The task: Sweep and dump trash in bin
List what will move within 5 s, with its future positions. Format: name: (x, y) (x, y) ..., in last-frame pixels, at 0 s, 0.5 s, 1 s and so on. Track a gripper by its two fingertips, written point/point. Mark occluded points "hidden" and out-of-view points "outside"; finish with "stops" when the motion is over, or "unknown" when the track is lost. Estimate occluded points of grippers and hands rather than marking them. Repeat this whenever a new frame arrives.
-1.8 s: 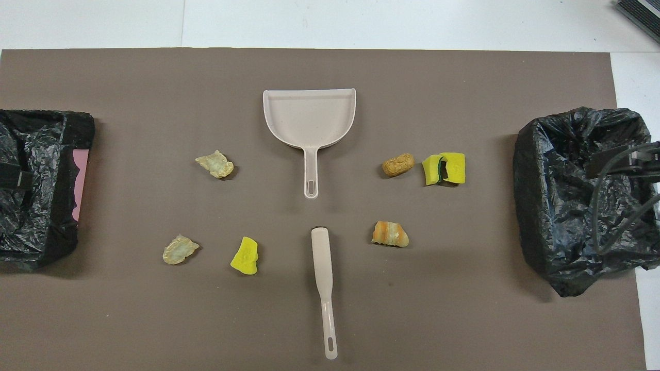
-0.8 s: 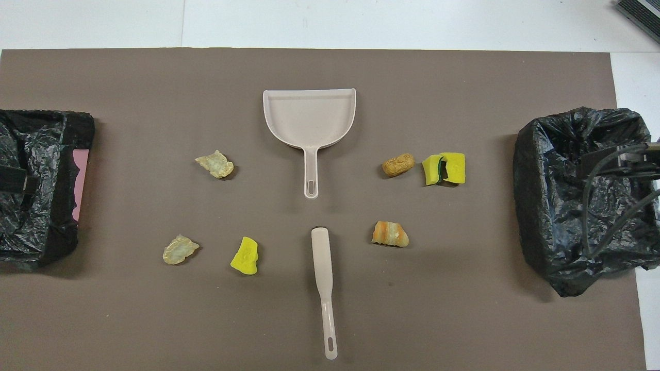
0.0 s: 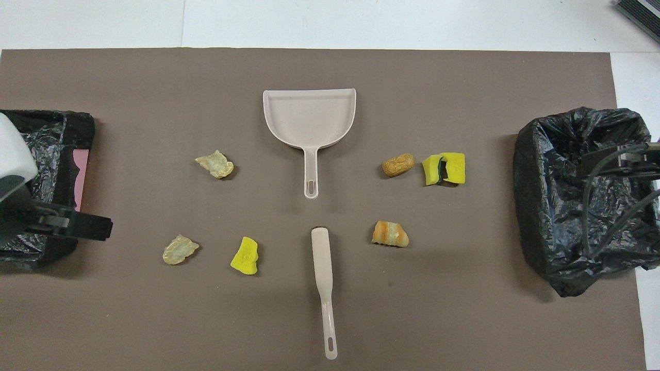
beige hand brush: (324, 286) (324, 286) (324, 286) (324, 286) (324, 286) (324, 286) (323, 288) (269, 272) (191, 260) (150, 260) (128, 266)
robot's left gripper: (103, 228)/(39, 218) (209, 262)/(152, 252) (295, 292)/(246, 285) (338, 307)/(294, 301) (346, 314)/(306, 309) (341, 321)/(311, 316) (331, 321)/(320, 319) (286, 314)/(273, 315) (204, 298)/(190, 301) (162, 289)/(148, 294) (142, 291)/(128, 296)
robot's right gripper: (640, 173)/(582, 171) (640, 173)/(581, 171) (651, 176)/(591, 174) (618, 182)/(561, 183) (545, 163)/(496, 170) (506, 151)/(461, 158) (476, 143)/(433, 152) (441, 145)/(400, 155) (364, 159)/(325, 164) (330, 161)/(299, 164) (320, 169)/(307, 171)

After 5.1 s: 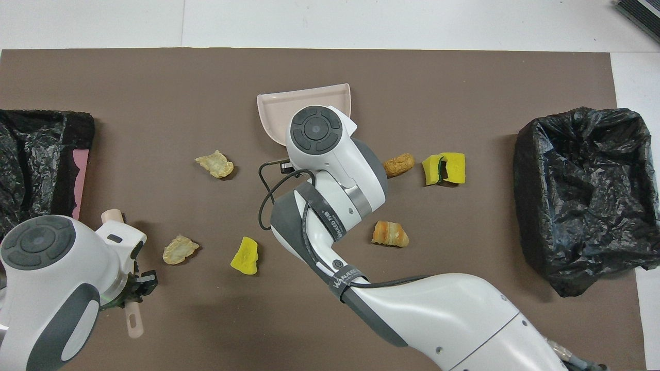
beige dustpan: (306, 123) (303, 121) (298, 150) (313, 173) (322, 185) (322, 188) (319, 189) (308, 193) (306, 194) (307, 191) (306, 188)
beige hand brush: (123, 268) (139, 278) (187, 281) (209, 284) (215, 283) (223, 280) (239, 266) (263, 241) (257, 214) (204, 185) (208, 189)
pale crumpled pastry scrap: (216, 164) (216, 164) (216, 164) (216, 164) (216, 164) (216, 164) (216, 164) (216, 164) (216, 164) (216, 164) (241, 168)
pale oval pastry scrap: (180, 249) (182, 249) (210, 246) (226, 248) (231, 248) (234, 245) (249, 232) (273, 209) (276, 197) (272, 193) (273, 199)
small yellow sponge scrap: (245, 257) (245, 257) (245, 257) (247, 257) (249, 256) (252, 255) (267, 246) (296, 226) (308, 222) stops
robot's left gripper: (137, 296)/(123, 301) (151, 306)/(138, 310) (200, 310)/(188, 313) (220, 315)/(208, 317) (226, 314)/(215, 317) (240, 307)/(229, 312) (257, 292)/(247, 297) (282, 267)/(271, 271) (287, 242)/(276, 246) (211, 214)/(199, 215) (169, 213)/(158, 213)
robot's right gripper: (320, 168)/(307, 170) (321, 170)/(308, 173) (339, 176)/(331, 186) (370, 173)/(369, 185) (378, 168)/(379, 181) (376, 169)/(379, 181) (373, 169)/(375, 181) (358, 173)/(361, 186) stops

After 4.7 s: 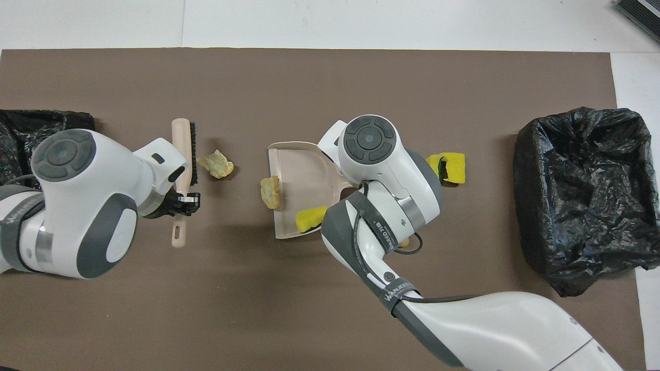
beige dustpan: (307, 190) (305, 188) (302, 186) (304, 182) (321, 166) (398, 155) (497, 152) (592, 161) (657, 183) (650, 196) (654, 190)
beige hand brush: (183, 176) (219, 194) (255, 212) (259, 205) (222, 206) (248, 264) (283, 300) stops
pale crumpled pastry scrap: (216, 164) (252, 170) (289, 176) (310, 179) (330, 164) (406, 152) (502, 148) (596, 154) (650, 176) (588, 181) (595, 184)
pale oval pastry scrap: (270, 192) (274, 202) (278, 212) (291, 208) (309, 196) (386, 187) (486, 183) (585, 192) (642, 211) (574, 222) (570, 227)
small yellow sponge scrap: (311, 218) (307, 217) (302, 216) (315, 203) (335, 190) (415, 181) (515, 176) (603, 177) hidden (616, 202) (613, 233)
robot's left gripper: (184, 209)/(172, 210) (178, 217)/(167, 215) (247, 243)/(237, 239) (262, 236)/(250, 235) (224, 238)/(212, 239) (259, 297)/(247, 299) (295, 337)/(283, 339) (297, 335)/(278, 338) (299, 264)/(257, 264) (247, 204)/(199, 197) (183, 171)/(128, 161)
robot's right gripper: (362, 173)/(364, 186) (361, 175)/(362, 187) (358, 177)/(358, 190) (361, 179)/(360, 192) (379, 167)/(378, 179) (471, 150)/(471, 164) (567, 142)/(568, 156) outside outside outside outside

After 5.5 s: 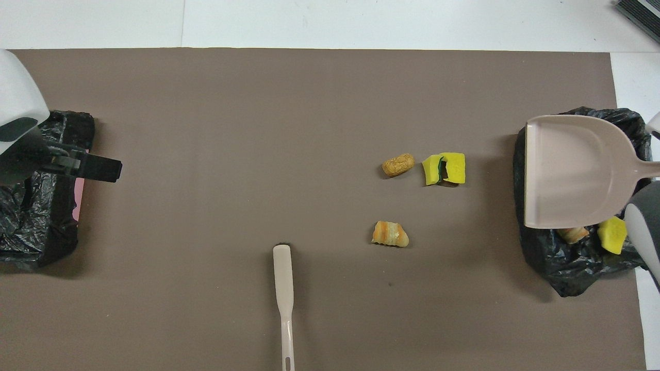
beige dustpan: (582, 171) (484, 150) (415, 136) (362, 126) (321, 127) (306, 130) stops
robot's left gripper: (114, 170)/(51, 156) (100, 168)/(36, 156) (85, 169)/(20, 159) (80, 169)/(15, 159) (75, 169)/(10, 160) (76, 168)/(11, 159) (76, 145)/(11, 137) (155, 125)/(102, 114) (255, 139)/(210, 133) (314, 164)/(274, 159) (326, 171)/(289, 169)
robot's right gripper: outside (559, 159)/(555, 173) (471, 163)/(463, 173) (393, 177)/(381, 182) (332, 179)/(319, 180) (318, 179)/(300, 180) (338, 192)/(297, 195) (323, 257)/(281, 264) (312, 300)/(276, 307) (308, 321)/(281, 327) (296, 337)/(282, 340)

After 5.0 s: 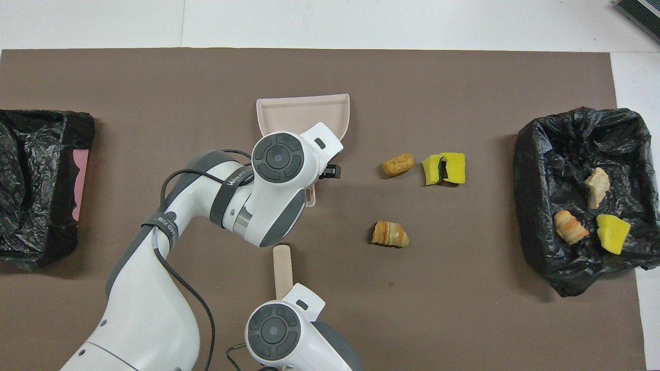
beige dustpan: (304, 130) (303, 128) (291, 108) (270, 129) (263, 161) (274, 191) (272, 193) (269, 194) (266, 194) (265, 197) (267, 203)
beige hand brush: (285, 303) (300, 301) (365, 263) (439, 219) (486, 192) (441, 191) (378, 206) (326, 228) (316, 228) (378, 227) (415, 260)
brown oval nugget: (398, 165) (398, 165) (398, 165) (398, 165) (397, 165) (384, 164) (339, 161) (312, 165) (305, 155) stops
torn yellow and green sponge: (444, 169) (444, 169) (444, 169) (444, 169) (441, 169) (411, 173) (350, 189) (289, 213) (272, 215) (273, 217) (274, 223)
robot's left gripper: (327, 172)/(290, 169) (312, 166)/(298, 165) (284, 147)/(270, 144) (244, 165)/(233, 156) (217, 179)/(212, 166) (227, 206)/(224, 193) (225, 209)/(222, 196) (223, 209)/(220, 196) (219, 209)/(216, 196) stops
robot's right gripper: (298, 336)/(282, 339) (310, 335)/(299, 336) (373, 299)/(362, 299) (452, 246)/(441, 247) (500, 219)/(489, 220) (452, 216)/(442, 218) (390, 233)/(380, 235) (341, 255)/(331, 258) (314, 261)/(303, 263) (385, 258)/(374, 258) (431, 299)/(419, 297)

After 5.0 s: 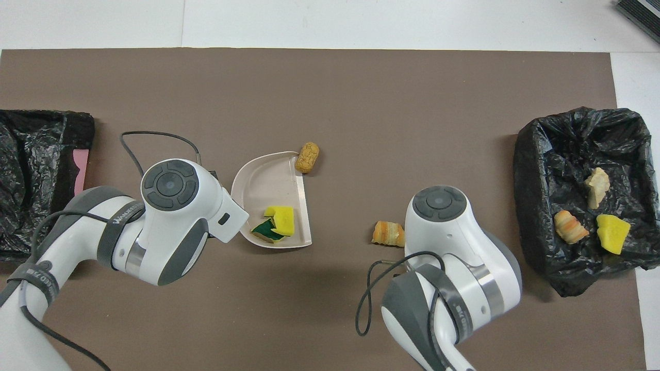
beige dustpan: (267, 203) (267, 204) (265, 205) (261, 207) (255, 203) (245, 194) (242, 192) (236, 192) (210, 182) (173, 164) (58, 141)
beige hand brush: (418, 263) (396, 274) (343, 247) (309, 233) (321, 215) (343, 193) (313, 202) (291, 208) (301, 209) (324, 214) (309, 269)
brown oval nugget: (307, 158) (307, 158) (307, 159) (306, 160) (306, 160) (306, 160) (282, 170) (244, 186) (205, 182) (166, 165) (52, 145)
torn yellow and green sponge: (274, 224) (274, 225) (270, 226) (264, 225) (259, 218) (250, 209) (245, 208) (242, 210) (220, 203) (182, 188) (72, 169)
orange striped croissant piece: (390, 234) (379, 229) (326, 217) (291, 215) (286, 204) (274, 191) (266, 191) (248, 206) (217, 207) (177, 193) (66, 174)
robot's left gripper: (219, 213)/(218, 200) (219, 214)/(218, 201) (218, 216)/(217, 203) (216, 219)/(214, 206) (209, 218)/(206, 206) (197, 215)/(192, 203) (197, 215)/(192, 203) (193, 214)/(189, 202) (172, 210)/(169, 198) (114, 187)/(110, 173) outside
robot's right gripper: (432, 303)/(420, 301) (398, 307)/(388, 305) (348, 273)/(337, 272) (308, 265)/(297, 266) (349, 240)/(338, 241) (366, 212)/(356, 215) (328, 226)/(318, 229) (296, 245)/(286, 249) (323, 228)/(313, 231) (335, 239)/(325, 241) (320, 302)/(309, 303)

